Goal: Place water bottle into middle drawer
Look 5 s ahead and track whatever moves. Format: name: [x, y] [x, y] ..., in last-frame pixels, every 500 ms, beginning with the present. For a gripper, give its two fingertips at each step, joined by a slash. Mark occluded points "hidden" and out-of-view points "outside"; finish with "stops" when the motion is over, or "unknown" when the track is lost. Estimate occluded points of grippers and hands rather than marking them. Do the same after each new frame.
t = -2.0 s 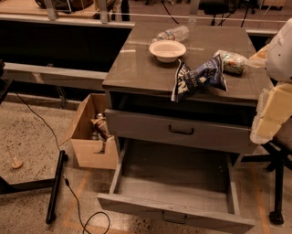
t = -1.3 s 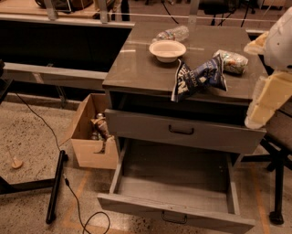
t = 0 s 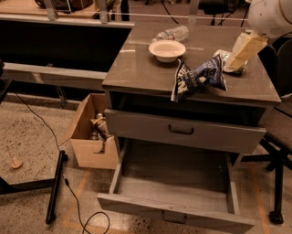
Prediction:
robot gripper with yellow fingers: [227, 69]/[240, 0] [223, 66]/[243, 0] [203, 53]/[232, 1] [193, 42]/[222, 2] [190, 39]/[219, 5] [188, 39]/[218, 8] [184, 39]/[216, 11] [175, 37]/[211, 11] [167, 33]/[208, 9] [168, 32]/[209, 7] [165, 32]/[206, 8]

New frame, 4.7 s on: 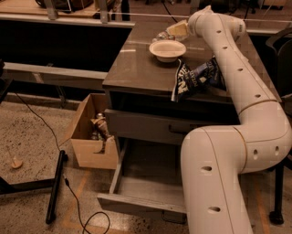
clear plastic water bottle: [172, 35] [172, 35] [172, 35] [172, 35] [172, 35] hidden hidden hidden hidden hidden [152, 31]
robot gripper with yellow fingers: [168, 32]/[209, 6] [163, 33]/[205, 9] [158, 34]/[200, 11] [152, 31]/[191, 15] [149, 29]/[187, 18] [146, 32]/[184, 21] [143, 36]/[181, 24] [141, 39]/[179, 27] [141, 41]/[177, 29] [145, 41]/[170, 32] [155, 39]/[160, 37]

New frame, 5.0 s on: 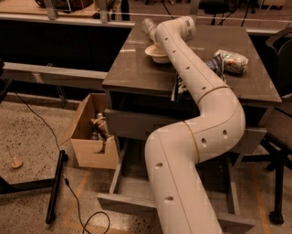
clear plastic water bottle: [152, 31] [152, 31] [154, 30] [159, 27] [168, 20] [178, 11] [189, 6] [195, 12] [195, 20] [194, 27] [200, 47]
robot gripper with yellow fingers: [155, 39]/[160, 37] [155, 39]/[160, 37] [156, 36]/[161, 34] [163, 29]/[166, 26] [177, 19]/[180, 16] [192, 11]/[195, 7] [211, 5]/[212, 1] [223, 12]/[224, 7] [222, 21]/[223, 16] [224, 27]/[224, 22] [231, 48]/[232, 41]

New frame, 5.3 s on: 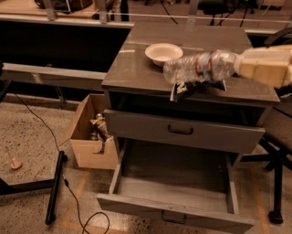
clear plastic water bottle: [204, 67] [201, 116] [198, 147] [194, 159] [184, 165] [168, 164] [156, 168] [155, 172] [154, 172] [163, 180] [172, 188]
robot gripper with yellow fingers: [236, 67]/[237, 60] [230, 117]/[231, 111] [224, 146]/[225, 141] [219, 157]/[220, 152] [208, 165]/[209, 160] [190, 166]/[190, 161] [177, 169]/[177, 165] [172, 173]/[174, 169] [169, 173]/[170, 170] [169, 179]/[179, 169] [168, 185]/[187, 168]

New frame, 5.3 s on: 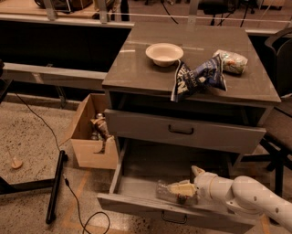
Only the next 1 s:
clear plastic water bottle: [178, 193] [178, 196] [178, 199]
robot gripper with yellow fingers: [168, 188]/[193, 167] [192, 187]/[205, 174] [216, 186]/[217, 181]

